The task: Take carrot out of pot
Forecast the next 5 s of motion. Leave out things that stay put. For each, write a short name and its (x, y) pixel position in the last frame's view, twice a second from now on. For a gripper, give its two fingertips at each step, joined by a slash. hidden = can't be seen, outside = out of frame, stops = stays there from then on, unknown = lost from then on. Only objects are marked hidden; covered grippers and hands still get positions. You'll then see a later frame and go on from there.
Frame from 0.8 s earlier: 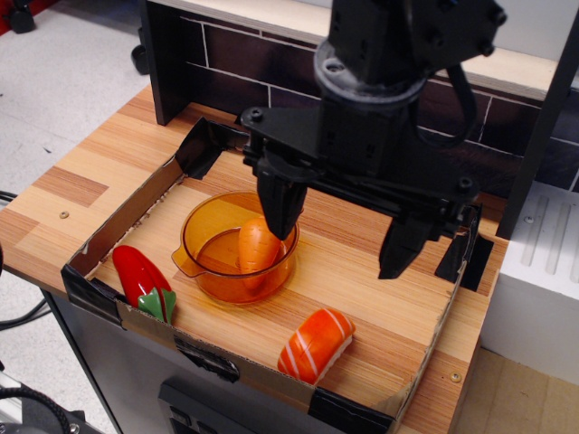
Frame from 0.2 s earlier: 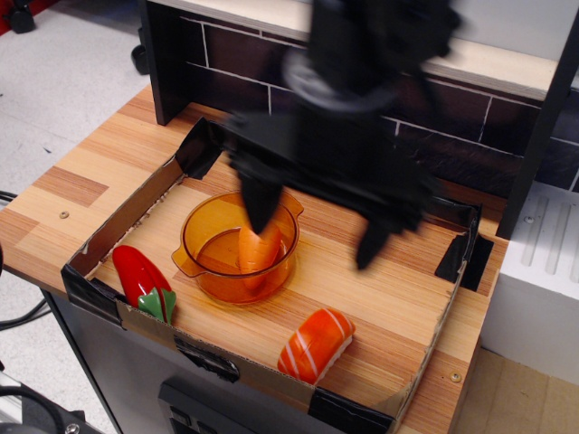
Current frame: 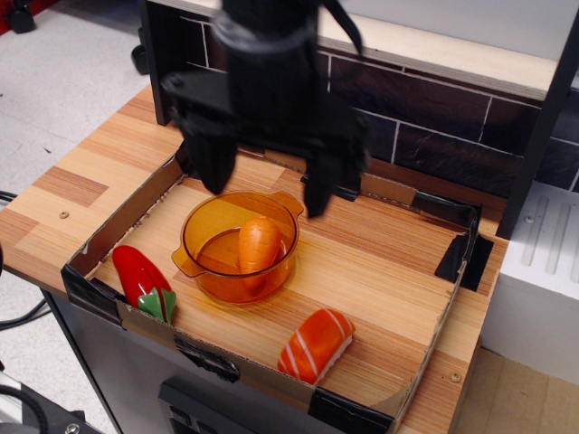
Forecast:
orange toy carrot: (258, 250) (258, 250) (258, 250) (256, 249) (253, 248) (241, 244) (233, 220) (279, 170) (336, 166) (365, 210) (365, 229)
black robot gripper: (215, 193)/(314, 216) (180, 183)/(267, 194) (172, 207)/(252, 213) (187, 229)/(266, 236) (203, 251)/(279, 259) (209, 258)/(268, 265) (205, 236)/(261, 241) (248, 189)/(307, 191) (306, 187)/(363, 190) (337, 227)/(390, 232) (331, 241)/(392, 250)

